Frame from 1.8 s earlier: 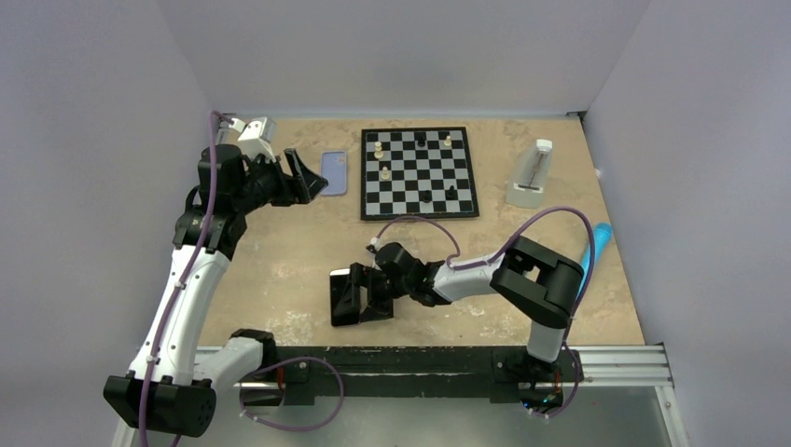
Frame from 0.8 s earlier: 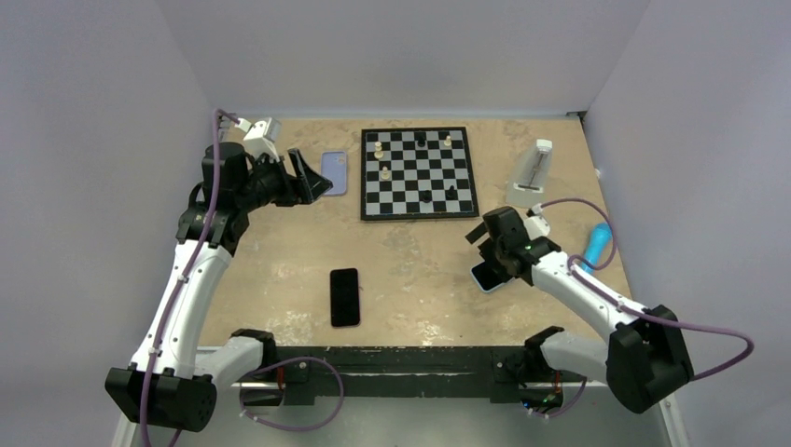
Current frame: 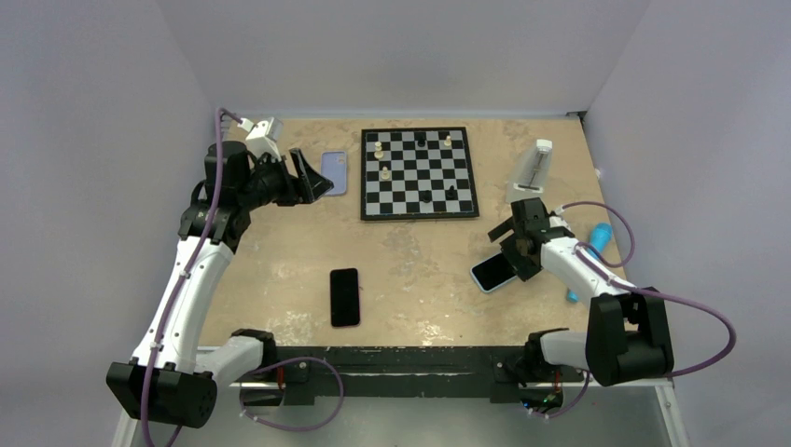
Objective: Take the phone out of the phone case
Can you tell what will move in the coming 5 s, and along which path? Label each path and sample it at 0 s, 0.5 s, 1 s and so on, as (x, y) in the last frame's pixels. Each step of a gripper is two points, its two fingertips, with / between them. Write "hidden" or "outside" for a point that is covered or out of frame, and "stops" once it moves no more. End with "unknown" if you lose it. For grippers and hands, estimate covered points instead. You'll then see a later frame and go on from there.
black smartphone: (494, 273) (494, 273) (494, 272) (494, 268) (488, 268) (469, 265) (432, 225) (403, 248) (393, 248) (375, 238) (349, 215)
light blue phone case: (494, 273) (494, 273) (494, 272) (494, 268) (488, 268) (469, 265) (432, 225) (403, 248) (393, 248) (375, 238) (349, 215)
robot's left gripper: (308, 184)/(331, 183) (310, 183)/(333, 182) (311, 184)/(334, 183) (311, 183)/(334, 182) (312, 182)/(334, 182) (317, 184)/(339, 183) (354, 201)/(368, 196) (369, 218)/(384, 215) (392, 234)/(394, 234) (364, 219)/(367, 220) (331, 201)/(334, 202)
robot's right gripper: (494, 242)/(515, 270) (498, 246)/(519, 274) (493, 251)/(515, 278) (489, 251)/(514, 273) (484, 252)/(506, 269) (468, 244)/(495, 253) (415, 229)/(439, 215) (387, 254)/(404, 231) (381, 255)/(398, 230) (380, 254)/(402, 229) (387, 231)/(411, 225)

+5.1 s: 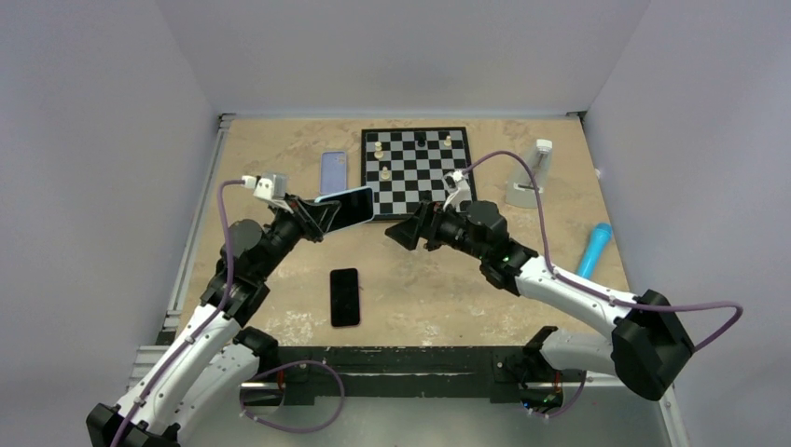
black smartphone: (344, 210) (351, 210) (342, 205) (327, 210) (332, 220) (349, 239) (358, 272) (362, 285) (365, 291) (361, 292) (348, 280)
light blue phone case: (344, 210) (351, 210) (342, 205) (327, 210) (332, 220) (349, 239) (358, 272) (362, 285) (365, 291) (361, 292) (348, 280)
robot's left gripper: (333, 199)/(337, 200) (333, 204)/(333, 203) (325, 201)/(324, 201) (312, 210)/(312, 210) (302, 251)/(320, 245) (309, 244)/(335, 250) (341, 260)/(357, 268) (361, 274)/(364, 276) (366, 280)/(367, 282) (368, 277)/(369, 278) (343, 261)/(345, 262)
robot's right gripper: (386, 231)/(406, 228) (375, 223)/(377, 221) (360, 208)/(360, 208) (344, 212)/(344, 212) (343, 223)/(344, 223) (363, 235)/(365, 233) (371, 264)/(371, 261) (373, 273)/(373, 271) (373, 278)/(373, 276) (369, 277)/(368, 276) (364, 272)/(367, 255)

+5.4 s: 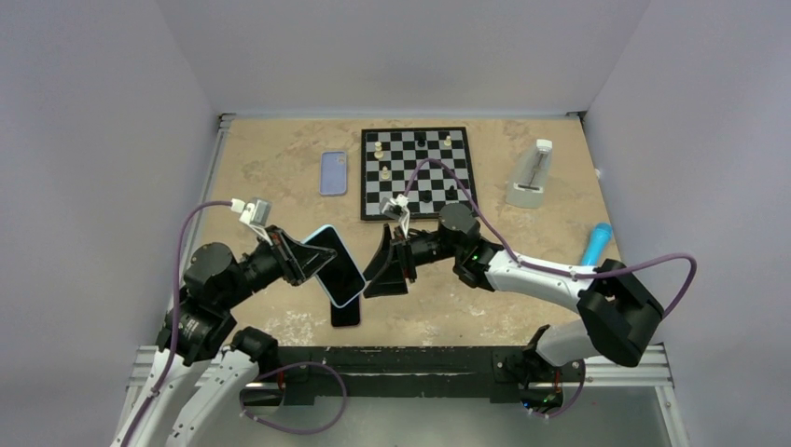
black smartphone: (334, 265) (342, 268) (348, 270) (345, 264) (336, 252) (335, 241) (335, 232) (319, 245) (302, 261) (308, 255) (310, 249)
light blue phone case: (334, 265) (342, 268) (348, 270) (345, 264) (336, 252) (335, 241) (335, 232) (319, 245) (302, 261) (308, 255) (310, 249)
robot's left gripper: (332, 249)/(335, 250) (341, 249)/(342, 250) (353, 250)/(353, 250) (351, 242)/(350, 242) (344, 227)/(342, 227) (341, 218)/(340, 217) (345, 209)/(344, 208) (307, 234)/(309, 234) (304, 238)/(306, 237) (307, 229)/(308, 228) (308, 225)/(309, 225)
robot's right gripper: (364, 293)/(361, 278) (369, 293)/(367, 291) (380, 302)/(377, 299) (373, 300)/(370, 296) (361, 286)/(358, 281) (357, 274)/(356, 269) (357, 263)/(358, 258) (359, 272)/(369, 253) (348, 261)/(351, 258) (344, 274)/(344, 274) (344, 278)/(344, 278)

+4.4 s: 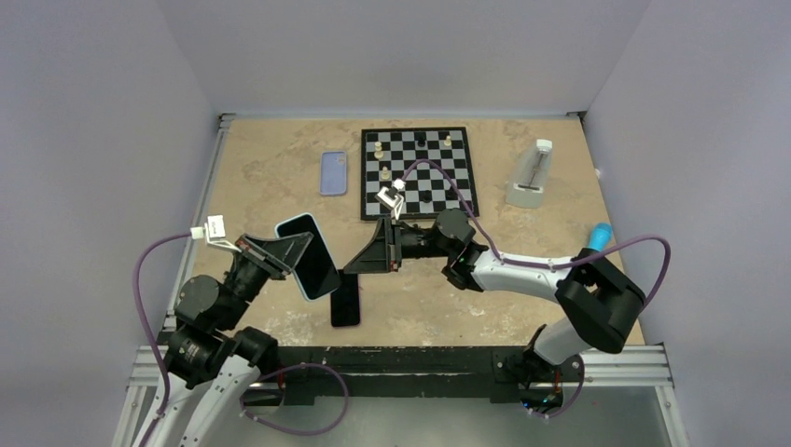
black smartphone: (308, 257) (309, 249) (311, 249) (314, 247) (320, 246) (327, 242) (322, 238) (309, 236) stops
light blue phone case: (308, 257) (309, 249) (311, 249) (314, 247) (320, 246) (327, 242) (322, 238) (309, 236) stops
robot's left gripper: (308, 232)/(309, 232) (308, 225)/(309, 224) (309, 225)/(310, 225) (316, 223)/(317, 223) (324, 223)/(324, 223) (332, 221)/(332, 220) (327, 218)/(328, 218) (314, 215)/(315, 215) (315, 220)/(317, 219) stops
robot's right gripper: (344, 270)/(344, 269) (343, 278)/(343, 278) (345, 279)/(345, 278) (343, 282)/(343, 281) (348, 282)/(347, 281) (348, 277)/(347, 276) (341, 271)/(341, 271) (326, 267)/(326, 267) (325, 269)/(325, 269) (328, 267)/(327, 267) (329, 261)/(329, 261)

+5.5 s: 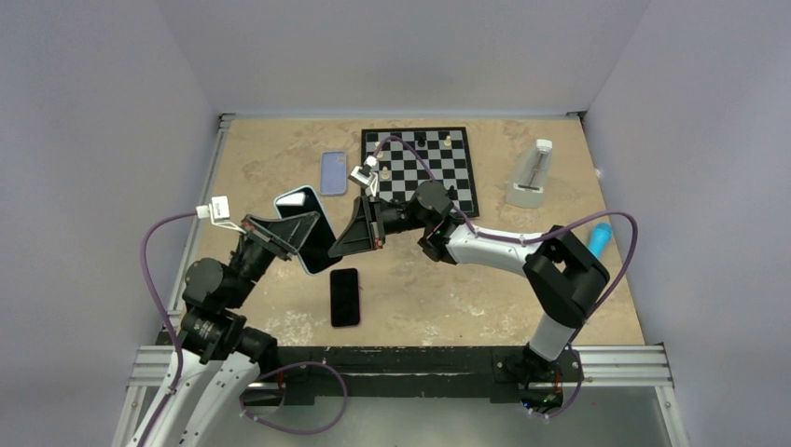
black smartphone: (308, 230) (305, 214) (311, 211) (317, 207) (319, 206) (328, 206) stops
light blue phone case: (308, 230) (305, 214) (311, 211) (317, 207) (319, 206) (328, 206) stops
robot's left gripper: (321, 216)/(322, 216) (316, 242)/(327, 244) (295, 255)/(308, 257) (302, 242)/(314, 244) (309, 241)/(317, 241) (322, 242)/(324, 243) (327, 253)/(327, 254) (325, 261)/(337, 275) (318, 241)/(330, 251) (323, 235)/(327, 238) (325, 236)/(330, 242)
robot's right gripper: (327, 253)/(327, 253) (319, 246)/(319, 246) (322, 233)/(322, 233) (330, 234)/(330, 234) (332, 233)/(332, 233) (341, 233)/(341, 233) (352, 240)/(351, 240) (350, 240)/(350, 240) (345, 231)/(345, 231) stops

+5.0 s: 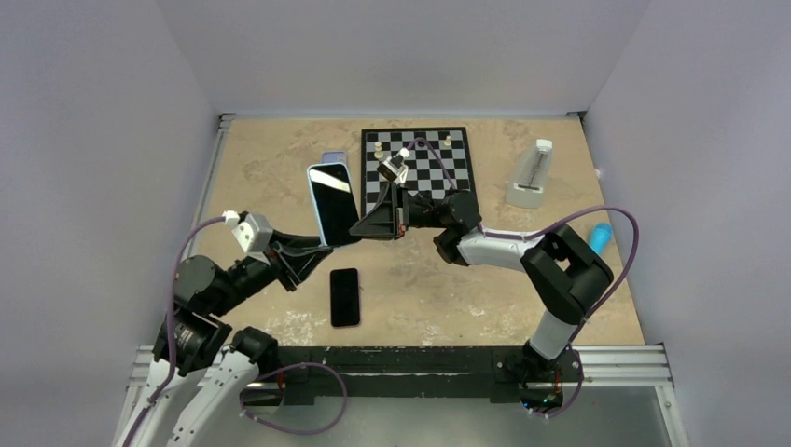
black smartphone: (334, 205) (331, 213) (329, 200) (328, 205) (328, 205) (325, 205) (338, 189) (340, 189) (340, 192) (346, 204) (342, 213)
light blue phone case: (334, 205) (331, 213) (329, 200) (328, 205) (328, 205) (325, 205) (338, 189) (340, 189) (340, 192) stops
robot's left gripper: (325, 238)/(330, 244) (320, 237)/(324, 240) (314, 249)/(328, 263) (308, 210)/(322, 211) (315, 201)/(316, 201) (314, 203)/(315, 203) (313, 232)/(326, 239) (326, 229)/(338, 238) (334, 231)/(337, 234) (336, 240)/(339, 244) (322, 229)/(325, 231)
robot's right gripper: (349, 233)/(349, 233) (349, 239)/(349, 240) (344, 229)/(344, 229) (343, 237)/(343, 237) (342, 235)/(342, 235) (331, 228)/(331, 227) (343, 212)/(343, 212) (344, 214)/(344, 214) (344, 219)/(344, 219) (352, 228)/(351, 228) (356, 242)/(356, 242)

